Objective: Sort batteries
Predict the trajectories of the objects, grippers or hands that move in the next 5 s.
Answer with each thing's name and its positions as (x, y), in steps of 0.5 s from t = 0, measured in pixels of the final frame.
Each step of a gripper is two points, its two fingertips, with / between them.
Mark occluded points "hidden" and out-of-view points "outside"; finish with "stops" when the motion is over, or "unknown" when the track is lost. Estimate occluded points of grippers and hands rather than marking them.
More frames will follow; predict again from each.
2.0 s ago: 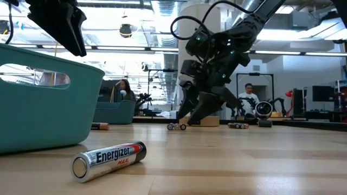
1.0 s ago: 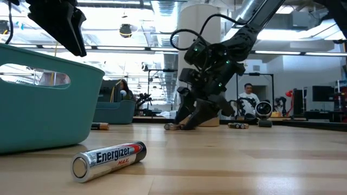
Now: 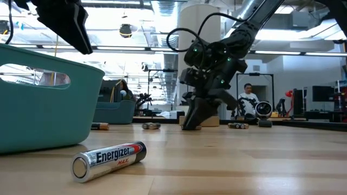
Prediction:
black and copper battery: (191, 128) (172, 111) (128, 71) (108, 72) hidden hidden hidden hidden hidden hidden hidden
black and copper battery: (155, 126) (158, 126) (164, 126) (169, 127) stops
silver Energizer battery: (148, 126) (144, 126) (141, 126) stops
robot's left gripper: (92, 53)/(88, 54) (100, 48)/(99, 49) (103, 46)/(104, 48) (98, 18)/(102, 18) (94, 22)/(98, 21) (94, 23)/(98, 22) (91, 42)/(96, 42) (89, 46)/(94, 46) (113, 74)/(117, 74) (131, 102)/(136, 102) (135, 120)/(142, 120)
robot's right gripper: (195, 139)/(193, 138) (176, 123)/(175, 123) (122, 60)/(122, 60) (97, 66)/(97, 66) (111, 79)/(113, 79) (109, 77)/(115, 77) (110, 76)/(114, 77) (128, 74)/(130, 74) (160, 62)/(161, 63) (176, 46)/(177, 47) (177, 47)/(177, 48)

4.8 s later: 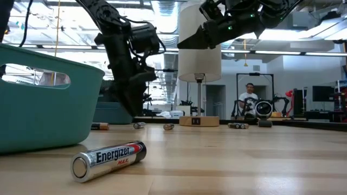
silver Energizer battery: (139, 126) (138, 126) (137, 120) (136, 90) (134, 60) (72, 39) hidden hidden hidden hidden hidden
robot's left gripper: (134, 114)/(140, 114) (135, 123)/(142, 123) (133, 132)/(137, 133) (136, 130)/(138, 130) (147, 71)/(147, 70) (82, 38)/(79, 36) (4, 74)/outside (45, 75)/(30, 66) (107, 32)/(109, 30) (113, 37)/(117, 38) (111, 44)/(116, 47)
robot's right gripper: (177, 47)/(177, 48) (176, 47)/(177, 48) (177, 48)/(177, 48) (177, 48)/(177, 49) (177, 49)/(178, 50) (177, 50)/(178, 51) (179, 53)/(179, 53) (181, 58)/(178, 56) (189, 91)/(190, 90) (221, 110)/(224, 107) (239, 110)/(245, 109)

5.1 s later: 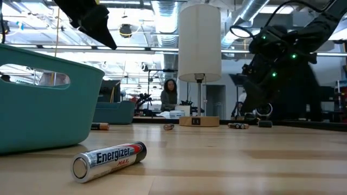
black and copper battery: (244, 126) (244, 126) (251, 126) (250, 126) (248, 119) (238, 99) (207, 81) (158, 69) (123, 63) (111, 76) (113, 81)
robot's left gripper: (112, 45)/(116, 47) (112, 45)/(117, 48) (112, 45)/(117, 48) (112, 45)/(117, 48) (112, 45)/(117, 48) (112, 45)/(117, 48) (114, 41)/(119, 44) (112, 33)/(119, 35) (104, 14)/(112, 14) stops
robot's right gripper: (241, 113)/(246, 112) (240, 124)/(247, 122) (241, 131)/(247, 130) (245, 133)/(246, 132) (243, 124)/(244, 124) (232, 98)/(233, 98) (205, 85)/(206, 85) (151, 67)/(152, 67) (114, 59)/(115, 59) (107, 75)/(108, 75) (103, 76)/(113, 78)

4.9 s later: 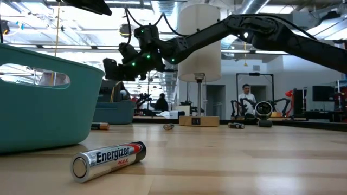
robot's left gripper: (104, 12)/(111, 13) (103, 11)/(111, 13) (103, 9)/(111, 12) (103, 10)/(111, 11) (107, 25)/(114, 24) (110, 40)/(117, 41) (117, 50)/(123, 50) (116, 64)/(119, 62) (108, 96)/(109, 99) (105, 109)/(104, 114) (95, 116)/(94, 122)
robot's right gripper: (106, 78)/(114, 79) (92, 69)/(101, 70) (95, 62)/(103, 63) (152, 42)/(158, 45) (190, 52)/(194, 54) (211, 59)/(214, 61) (208, 52)/(211, 56) (208, 52)/(210, 55) (204, 58)/(207, 60) stops

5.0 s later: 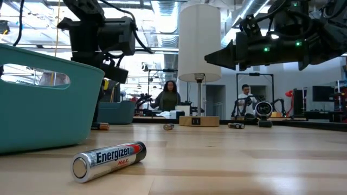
black and copper battery: (98, 126) (106, 128) (122, 129) (137, 130) (152, 131) (165, 132) (174, 133) (181, 133) stops
silver Energizer battery: hidden (92, 127) (100, 127) (108, 128) (114, 129) (115, 128) (115, 113) (120, 70) hidden hidden hidden
teal plastic basket: (47, 99) (47, 99) (47, 99) (46, 97) (45, 93) (45, 90) (41, 96) (36, 100) stops
robot's left gripper: (95, 116)/(94, 122) (97, 117)/(96, 122) (102, 117)/(103, 121) (116, 112)/(117, 112) (111, 135)/(112, 136) (110, 136)/(111, 137) (117, 121)/(117, 121) (114, 56)/(112, 53) (34, 67)/(30, 61) (62, 57)/(49, 41) (110, 6)/outside
robot's right gripper: (204, 59)/(207, 61) (204, 59)/(207, 61) (204, 62)/(207, 64) (204, 62)/(207, 64) (204, 63)/(207, 65) (204, 64)/(207, 66) (204, 65)/(207, 67) (205, 66)/(207, 68) (205, 66)/(207, 68) (196, 79)/(194, 79) (217, 101)/(204, 99)

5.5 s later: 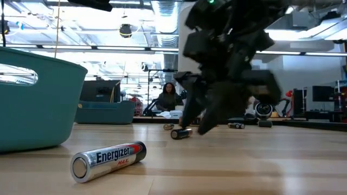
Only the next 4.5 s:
black and copper battery: (182, 133) (165, 117) (149, 100) (126, 66) (111, 57) (104, 70) hidden hidden hidden hidden
robot's left gripper: (113, 8)/(110, 2) (110, 8)/(106, 2) (114, 0)/outside outside outside outside (103, 1)/outside (102, 3)/(108, 0) (102, 18)/(107, 15) (113, 45)/(119, 45)
robot's right gripper: (201, 135)/(184, 128) (186, 147)/(174, 143) (171, 136)/(170, 136) (125, 52)/(125, 52) (108, 58)/(108, 59) (111, 76)/(111, 76) (112, 77)/(119, 79) (101, 59)/(110, 61) (152, 55)/(157, 58) (172, 52)/(174, 52)

